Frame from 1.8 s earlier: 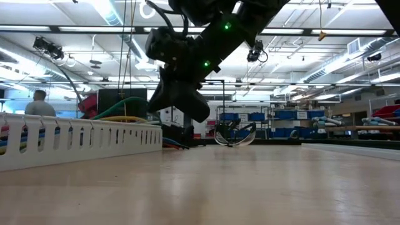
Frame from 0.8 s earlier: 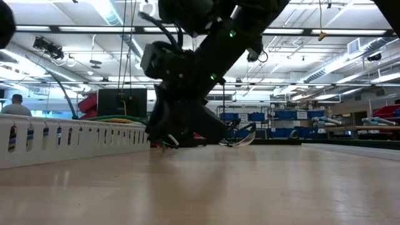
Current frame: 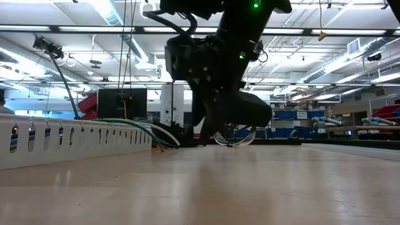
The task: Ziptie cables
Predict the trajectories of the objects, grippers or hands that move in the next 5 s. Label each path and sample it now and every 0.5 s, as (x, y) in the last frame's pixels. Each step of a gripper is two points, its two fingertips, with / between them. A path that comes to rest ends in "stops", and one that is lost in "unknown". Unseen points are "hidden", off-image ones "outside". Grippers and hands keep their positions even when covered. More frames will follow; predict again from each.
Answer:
white slotted cable duct: (69, 139) (69, 139) (69, 139) (69, 139) (69, 139) (81, 128) (117, 135) (151, 137) (165, 137) stops
green cable: (106, 121) (106, 121) (106, 121) (106, 121) (106, 121) (134, 108) (160, 116) (171, 125) (173, 127) stops
white cable: (115, 127) (115, 127) (115, 127) (115, 127) (115, 127) (128, 120) (184, 120) (205, 119) stops
bundle of multicoloured cables: (78, 136) (78, 136) (78, 136) (78, 136) (78, 136) (103, 119) (150, 129) (182, 133) (191, 134) stops
black zip tie: (74, 111) (74, 111) (74, 111) (74, 111) (74, 111) (84, 96) (134, 104) (157, 109) (161, 111) stops
robot's left gripper: outside (65, 1)/outside (129, 52)/(137, 47) (117, 112)/(125, 110) (114, 132)/(122, 131) (149, 131)/(150, 131) (215, 136)/(215, 136) (239, 131)/(239, 132) (226, 93)/(228, 96) (187, 58)/(175, 59) (191, 126)/(175, 132)
robot's right gripper: (200, 139)/(192, 126) (274, 114)/(264, 106) (339, 70)/(319, 77) (363, 89)/(339, 92) (364, 90)/(339, 93) (382, 88)/(354, 95) outside outside outside outside outside

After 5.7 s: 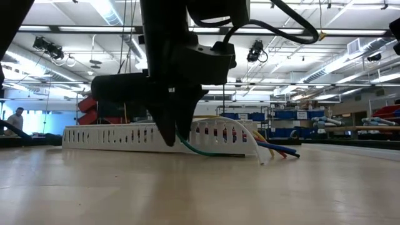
white slotted cable duct: (165, 137) (169, 133) (168, 133) (163, 136) (157, 139) (163, 139) (172, 139) (175, 139) (160, 138) (157, 138) (155, 138)
green cable: (174, 127) (183, 118) (189, 116) (192, 118) (196, 121) (204, 116) (214, 109) (217, 101) (207, 117) (202, 123) (196, 129)
white cable: (205, 121) (208, 115) (208, 116) (206, 120) (204, 124) (207, 122) (212, 118) (214, 114) (202, 126) (199, 128) (197, 131)
bundle of multicoloured cables: (191, 134) (193, 129) (192, 128) (189, 128) (187, 129) (191, 127) (196, 126) (198, 124) (185, 130) (182, 132) (180, 134)
black zip tie: (162, 112) (164, 109) (166, 109) (168, 111) (171, 113) (179, 113) (188, 113) (194, 111) (185, 112) (183, 113) (180, 113)
robot's left gripper: (183, 138)/(171, 144) (180, 138)/(179, 138) (198, 96)/(198, 96) (211, 96)/(211, 96) (208, 128)/(208, 128) (226, 117)/(226, 117) (229, 116)/(229, 116) (233, 99)/(233, 99) (227, 121)/(227, 121) (223, 123)/(223, 123) (217, 134)/(217, 134)
robot's right gripper: outside outside outside outside outside outside/(394, 40) (322, 85)/(313, 84) (296, 105)/(289, 102) (294, 101)/(294, 101) (288, 93)/(288, 93) (255, 114)/(255, 114)

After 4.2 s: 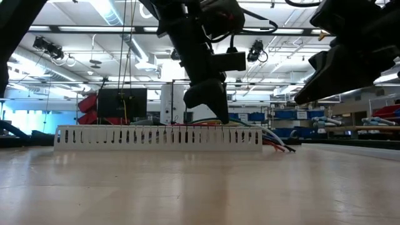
green cable: (206, 120) (200, 126) (193, 132) (186, 137) (191, 138) stops
white cable: (200, 127) (198, 129) (196, 131) (194, 134) (200, 134) (194, 135) (193, 136) (195, 136) (197, 136) (198, 139) (199, 140)
bundle of multicoloured cables: (184, 131) (181, 133) (179, 135) (176, 137) (183, 137) stops
black zip tie: (184, 112) (181, 113) (179, 113) (176, 114) (182, 114) stops
robot's left gripper: (227, 121)/(227, 121) (219, 128)/(219, 128) (218, 135)/(218, 135) (219, 134)/(219, 134) (228, 130)/(227, 130) (229, 130)/(229, 129) (226, 111)/(225, 112) (212, 107)/(211, 108) (215, 107)/(214, 107) (214, 107)/(213, 108) (183, 39)/(182, 37)
robot's right gripper: (295, 100)/(295, 100) (272, 93)/(272, 93) (248, 114)/(248, 114) (245, 106)/(245, 106) (242, 107)/(242, 107) (242, 141)/(242, 141) (250, 148)/(250, 148) (246, 114)/(246, 114) (262, 99)/(262, 99) (279, 135)/(279, 135) (304, 91)/(304, 91)

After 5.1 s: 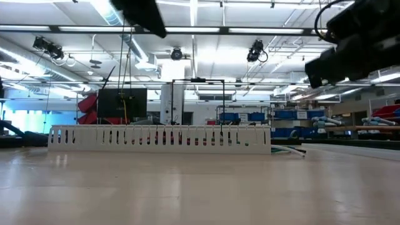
robot's left gripper: (169, 36)/(168, 34) (136, 92)/(136, 93) (133, 117)/(132, 119) (144, 108)/(143, 109) (163, 98)/(161, 99) (170, 101)/(168, 99) (175, 109)/(173, 109) (174, 115)/(173, 114) (174, 121)/(172, 120) (181, 130)/(179, 131) (183, 128)/(181, 129)
robot's right gripper: (306, 72)/(306, 72) (243, 34)/(236, 39) (168, 72)/(168, 81) (172, 86)/(174, 92) (186, 95)/(188, 99) (182, 90)/(184, 93) (179, 105)/(181, 106) (182, 111)/(183, 111) (184, 113)/(184, 113) stops

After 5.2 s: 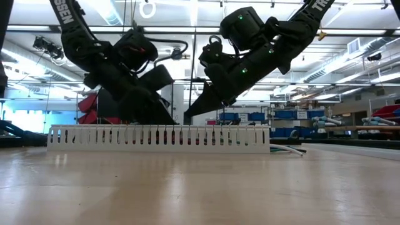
white slotted cable duct: (159, 139) (158, 138) (157, 137) (156, 138) (155, 139) (156, 139) (159, 136) (160, 133) (163, 133) (168, 135) (172, 138)
green cable: (193, 140) (193, 140) (193, 139) (192, 140) (192, 141) (192, 140) (195, 138) (197, 136) (200, 136) (206, 138) (212, 140)
white cable: (198, 140) (198, 139) (199, 138) (199, 138) (198, 138) (197, 136) (201, 133) (202, 132) (207, 133) (214, 135) (220, 137)
bundle of multicoloured cables: (182, 140) (182, 139) (182, 138) (181, 139) (181, 139) (182, 138) (185, 135) (187, 133) (191, 134) (197, 136) (202, 138)
black zip tie: (190, 114) (190, 114) (190, 114) (186, 114) (184, 114) (187, 114) (185, 113) (186, 112) (189, 113) (195, 115) (200, 116)
robot's left gripper: (181, 134)/(180, 134) (186, 132)/(186, 133) (184, 135)/(183, 136) (183, 136)/(183, 136) (179, 135)/(179, 135) (176, 135)/(176, 135) (181, 131)/(181, 131) (184, 126)/(184, 126) (184, 125)/(184, 125) (187, 120)/(187, 120) (192, 116)/(192, 116)
robot's right gripper: (186, 115)/(186, 115) (186, 115)/(186, 115) (186, 115)/(186, 115) (184, 112)/(184, 112) (182, 138)/(182, 138) (184, 132)/(184, 132) (181, 129)/(181, 129) (183, 129)/(183, 129) (188, 135)/(188, 135) (190, 117)/(194, 116) (239, 90)/(244, 90)

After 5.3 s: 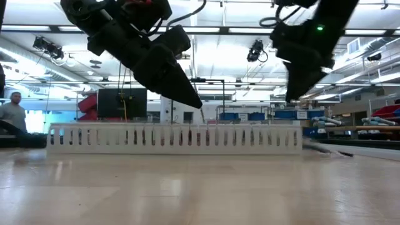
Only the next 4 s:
black zip tie: (202, 117) (203, 120) (203, 124) stops
long white duct cover: (358, 151) (358, 151) (358, 151) (358, 151) (358, 151) (358, 151) (352, 146) (331, 109) (306, 88)
robot's left gripper: (201, 105)/(201, 105) (200, 85)/(206, 86) (201, 78)/(206, 81) (204, 77)/(207, 80) (203, 80)/(207, 84) (203, 80)/(207, 84) (199, 80)/(203, 85) (187, 64)/(190, 67) (172, 49)/(172, 48)
robot's right gripper: (284, 100)/(292, 99) (329, 108)/(344, 104) (329, 120)/(356, 119) (332, 139)/(361, 137) (331, 151)/(360, 151) (336, 152)/(358, 152) (324, 144)/(342, 143) (298, 109)/(313, 107) (278, 88)/(284, 87)

